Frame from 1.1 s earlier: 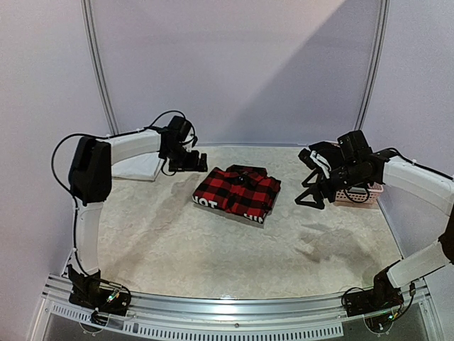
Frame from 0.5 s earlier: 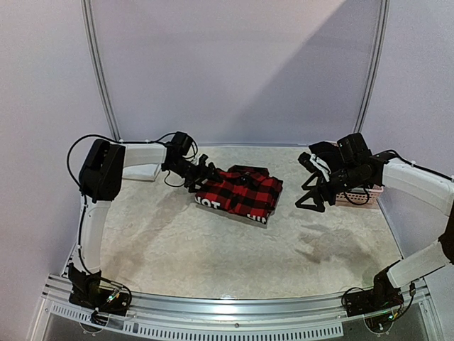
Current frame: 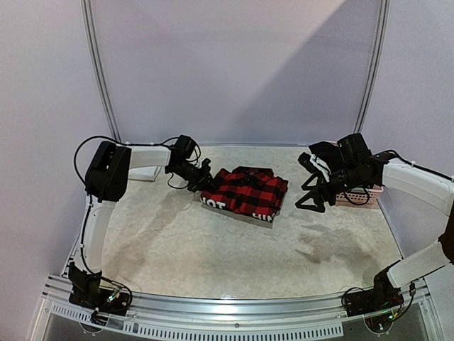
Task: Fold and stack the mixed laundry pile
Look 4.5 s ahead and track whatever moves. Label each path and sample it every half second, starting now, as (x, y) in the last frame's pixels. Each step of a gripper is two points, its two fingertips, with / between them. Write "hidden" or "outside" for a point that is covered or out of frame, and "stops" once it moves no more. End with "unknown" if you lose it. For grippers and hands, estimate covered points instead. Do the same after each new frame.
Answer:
red and black plaid shirt: (245, 193) (221, 181) (189, 164) (167, 156) (154, 152) (146, 142) (141, 148) (136, 156) hidden hidden
robot's left gripper: (217, 189)/(218, 189) (194, 167)/(195, 167) (164, 145)/(165, 145) (147, 137)/(148, 137) (135, 129)/(135, 130) (132, 124)/(133, 124) (120, 135)/(122, 136) (116, 125)/(130, 130) (159, 146)/(186, 157) (167, 154)/(193, 165)
robot's right gripper: (297, 205)/(303, 188) (297, 205)/(303, 188) (297, 206)/(303, 189) (297, 207)/(303, 189) (297, 208)/(303, 191) (297, 208)/(303, 191) (297, 210)/(302, 193) (298, 212)/(302, 194) (302, 201)/(314, 182) (325, 169)/(348, 159)

